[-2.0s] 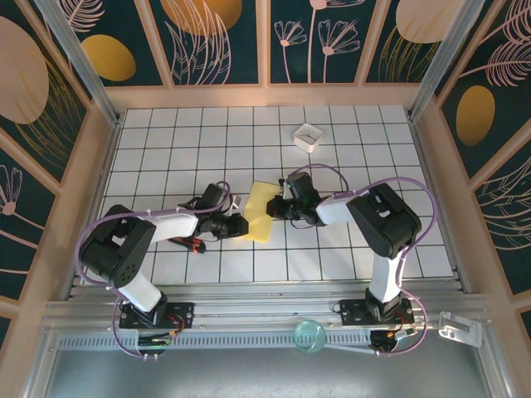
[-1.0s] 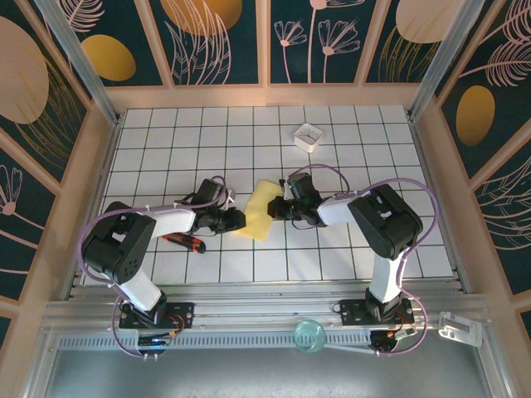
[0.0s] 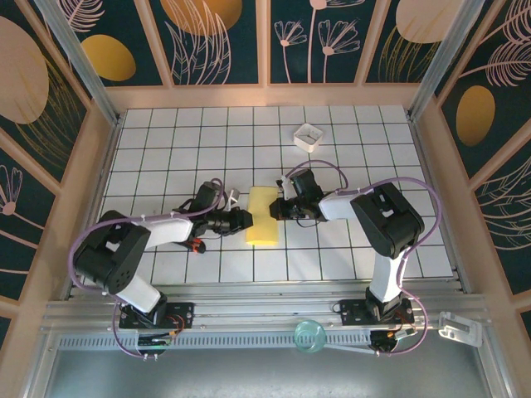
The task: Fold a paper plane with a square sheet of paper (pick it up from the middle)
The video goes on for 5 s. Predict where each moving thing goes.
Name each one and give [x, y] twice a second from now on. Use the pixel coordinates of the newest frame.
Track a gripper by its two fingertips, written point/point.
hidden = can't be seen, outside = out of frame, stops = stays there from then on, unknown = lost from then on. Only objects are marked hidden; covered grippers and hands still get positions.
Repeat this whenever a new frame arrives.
robot's right gripper: [271, 213]/[271, 213] [271, 213]/[271, 213] [271, 213]/[271, 213] [269, 210]/[270, 210] [252, 205]/[253, 205] [248, 210]/[248, 210] [251, 205]/[251, 205] [254, 196]/[254, 196] [254, 190]/[254, 190] [269, 170]/[269, 170] [252, 192]/[252, 192]

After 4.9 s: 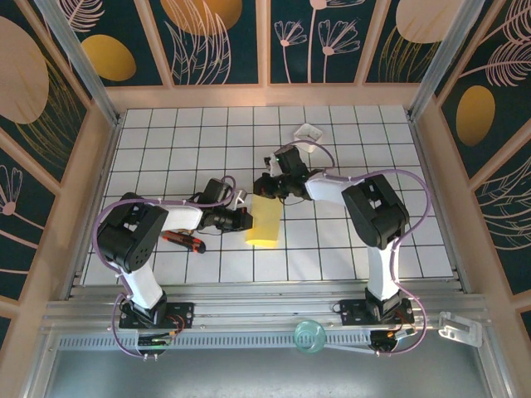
robot's left gripper: [251, 226]/[252, 226] [251, 226]/[252, 226] [249, 236]/[250, 236] [250, 249]/[250, 249] [250, 228]/[250, 228] [251, 237]/[251, 237] [256, 245]/[259, 245] [256, 213]/[261, 211] [260, 213]/[261, 213] stops
robot's right gripper: [253, 191]/[253, 191] [255, 201]/[255, 201] [256, 201]/[256, 201] [257, 201]/[257, 201] [257, 201]/[257, 201] [257, 201]/[257, 201] [257, 203]/[257, 203] [291, 197]/[297, 198] [292, 220]/[301, 222] [286, 234]/[295, 237] [283, 234]/[287, 236]

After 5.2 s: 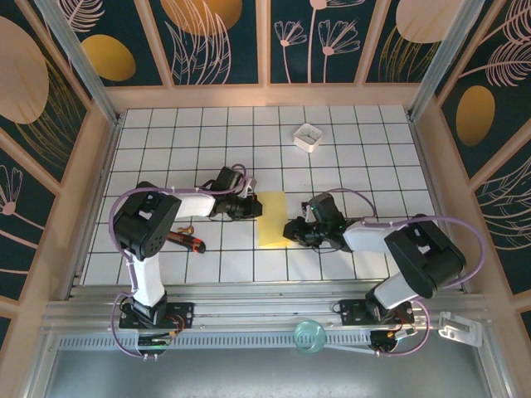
yellow sheet of paper: [272, 219] [272, 219] [271, 220] [271, 221] [270, 222] [269, 223] [269, 223] [273, 231] stops
robot's left gripper: [261, 213]/[262, 213] [261, 213]/[262, 213] [255, 213]/[264, 213] [261, 230]/[275, 241] [270, 234]/[281, 248] [278, 236]/[281, 241] [281, 238]/[281, 238] [283, 247]/[284, 247] [282, 243]/[283, 243] [278, 238]/[278, 239] [270, 236]/[270, 236]
robot's right gripper: [283, 234]/[287, 236] [282, 229]/[285, 231] [283, 228]/[283, 228] [282, 229]/[282, 229] [281, 230]/[281, 230] [280, 231]/[280, 231] [281, 227]/[283, 231] [286, 203]/[288, 205] [281, 212]/[281, 212] [283, 216]/[283, 216] [283, 216]/[283, 216]

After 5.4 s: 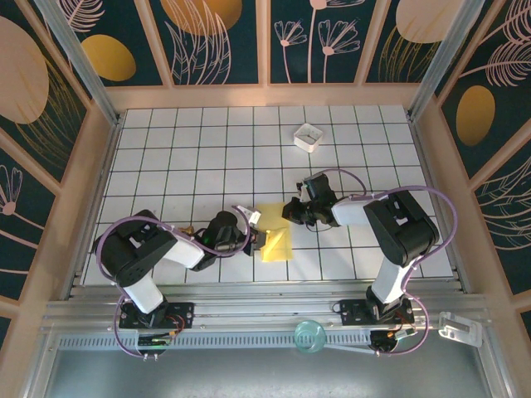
robot's right gripper: [283, 216]/[283, 216] [283, 216]/[283, 216] [283, 216]/[284, 216] [283, 216]/[284, 216] [284, 215]/[284, 216] [284, 215]/[284, 216] [284, 216]/[284, 216] [282, 214]/[284, 215] [284, 208]/[286, 208] [270, 247]/[270, 247] [262, 252]/[262, 252]

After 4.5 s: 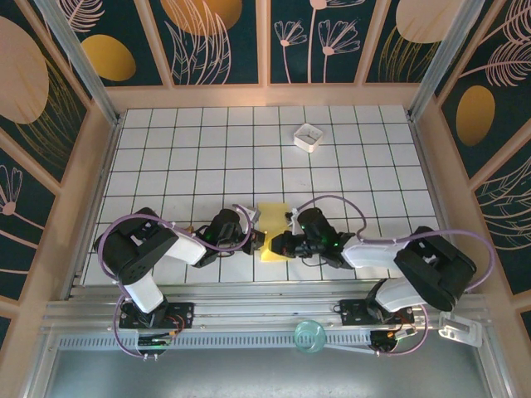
robot's right gripper: [270, 247]/[270, 247] [262, 252]/[262, 252] [261, 252]/[261, 252] [261, 253]/[261, 253] [261, 253]/[261, 253] [259, 256]/[259, 256] [258, 259]/[258, 259] [265, 246]/[265, 246] [270, 234]/[270, 234] [276, 235]/[276, 235] [285, 233]/[285, 233]

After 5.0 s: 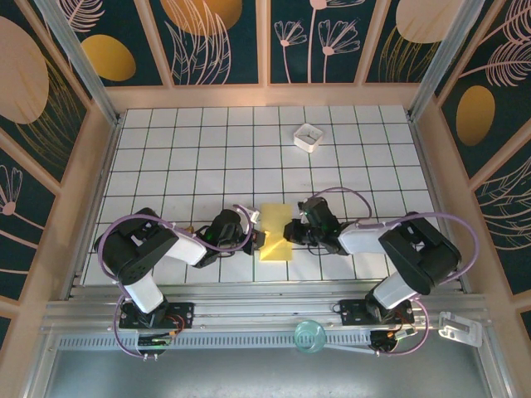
robot's left gripper: [264, 236]/[265, 236] [264, 236]/[265, 236] [264, 236]/[265, 236] [264, 236]/[265, 236] [264, 236]/[265, 236] [264, 236]/[265, 236] [264, 236]/[265, 236] [264, 236]/[265, 236] [264, 236]/[265, 236] [264, 236]/[265, 236] [252, 230]/[258, 232]
robot's right gripper: [285, 233]/[285, 233] [274, 239]/[274, 239] [273, 243]/[273, 243] [281, 238]/[281, 238] [276, 236]/[276, 236] [282, 231]/[282, 231] [279, 228]/[279, 228] [291, 225]/[291, 225] [275, 229]/[275, 229] stops

